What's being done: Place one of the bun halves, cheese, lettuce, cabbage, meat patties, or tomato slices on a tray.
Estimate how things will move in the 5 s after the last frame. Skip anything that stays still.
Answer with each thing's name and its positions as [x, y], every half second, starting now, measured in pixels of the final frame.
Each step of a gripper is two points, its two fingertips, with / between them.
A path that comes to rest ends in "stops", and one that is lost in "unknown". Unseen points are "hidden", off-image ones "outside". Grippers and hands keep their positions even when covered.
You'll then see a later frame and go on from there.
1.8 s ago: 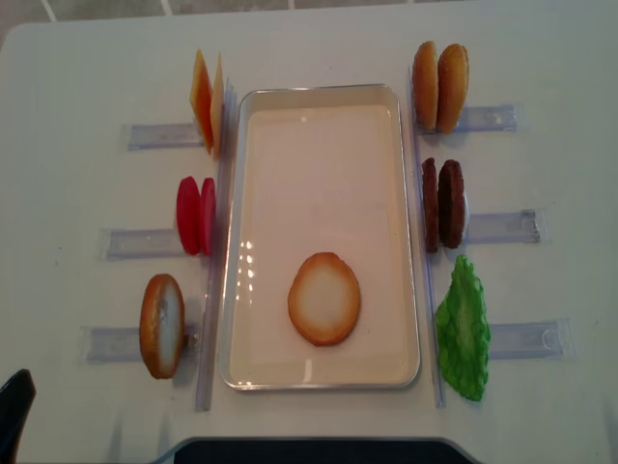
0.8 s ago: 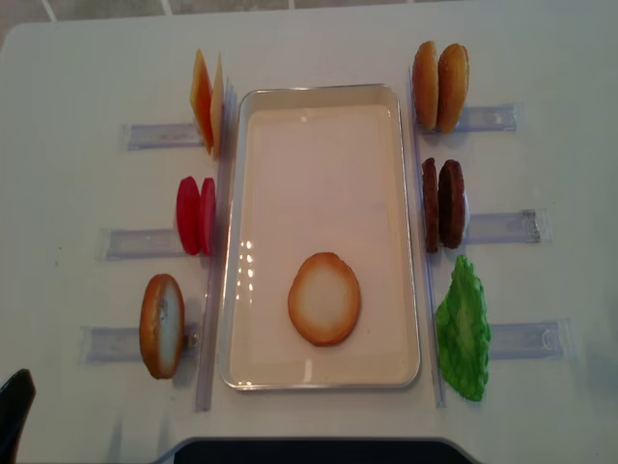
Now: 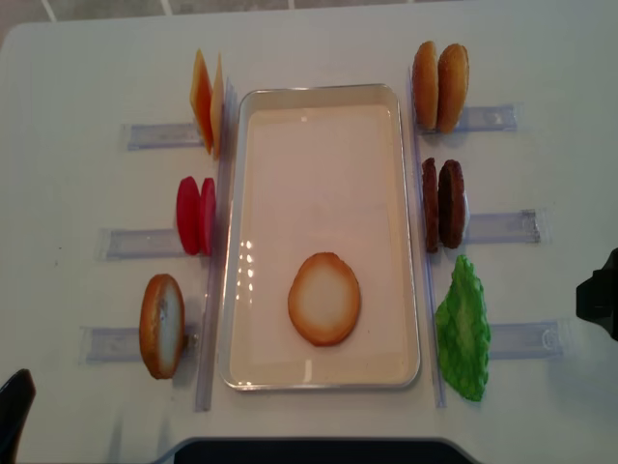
green lettuce leaf: [460, 319] [460, 319] [460, 319] [460, 319] [460, 319] [460, 319] [458, 318] [460, 321] [458, 295] [414, 282] [362, 272]
right gripper: [578, 303]/[614, 324] [508, 344]/[540, 368] [441, 312]/[476, 331] [421, 308]/[458, 325] [419, 310]/[457, 326] [422, 308]/[465, 320] [431, 307]/[450, 311] [434, 313]/[443, 315] [431, 274]/[439, 277] [405, 254]/[412, 258] [375, 238]/[380, 244]

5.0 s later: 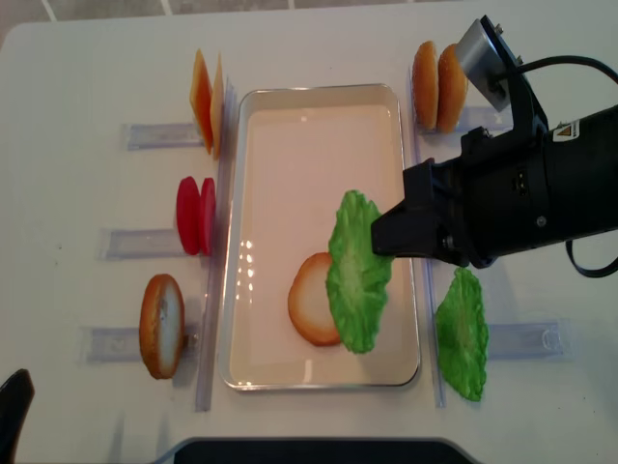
green lettuce leaf: [358, 271] [305, 297] [274, 303] [289, 281] [303, 279] [297, 282] [295, 283] [297, 291] [299, 297] [304, 291] [307, 287]
right gripper: [373, 237]/[378, 243] [315, 263]/[320, 269] [283, 271]/[288, 277] [297, 253]/[301, 258] [306, 251]/[310, 256] [302, 254]/[306, 259] [302, 256]/[306, 261] [304, 265]/[308, 270] [305, 272]/[309, 277] [313, 264]/[317, 269] [319, 259]/[323, 264]

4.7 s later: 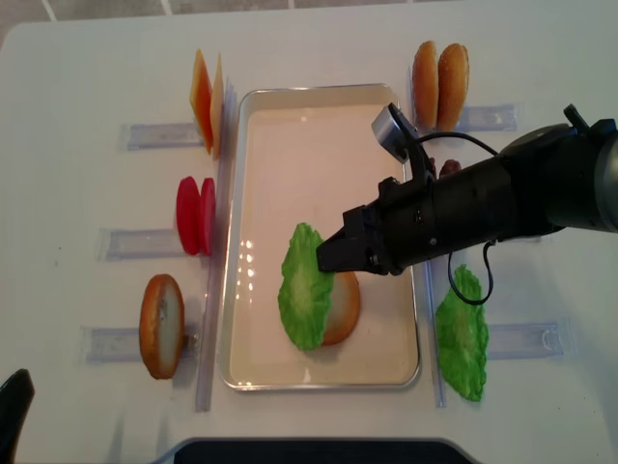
green lettuce leaf: [306, 286] [307, 288] [310, 292] [315, 285] [315, 285] [319, 287] [325, 289] stops
right gripper: [318, 258]/[322, 263] [321, 260]/[324, 265] [325, 264]/[329, 269] [331, 257]/[335, 262] [332, 254]/[339, 260] [329, 254]/[351, 259] [323, 254]/[371, 260] [356, 240]/[400, 252] [389, 225]/[429, 245] [440, 168]/[476, 186] [513, 88]/[539, 109]

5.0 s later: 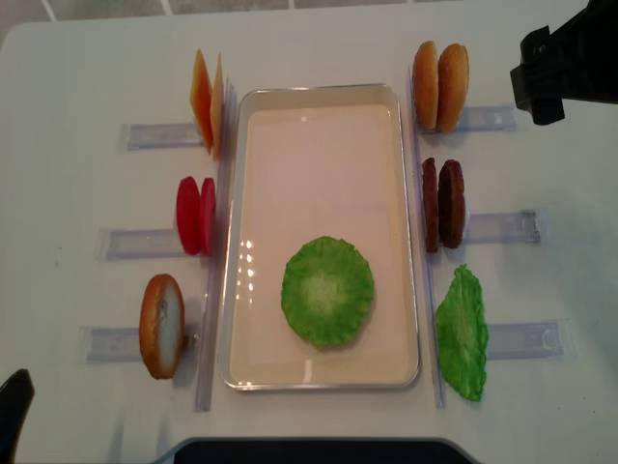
right gripper: [513, 88]/[539, 109] [597, 50]/[612, 77] outside outside outside outside outside outside outside outside outside

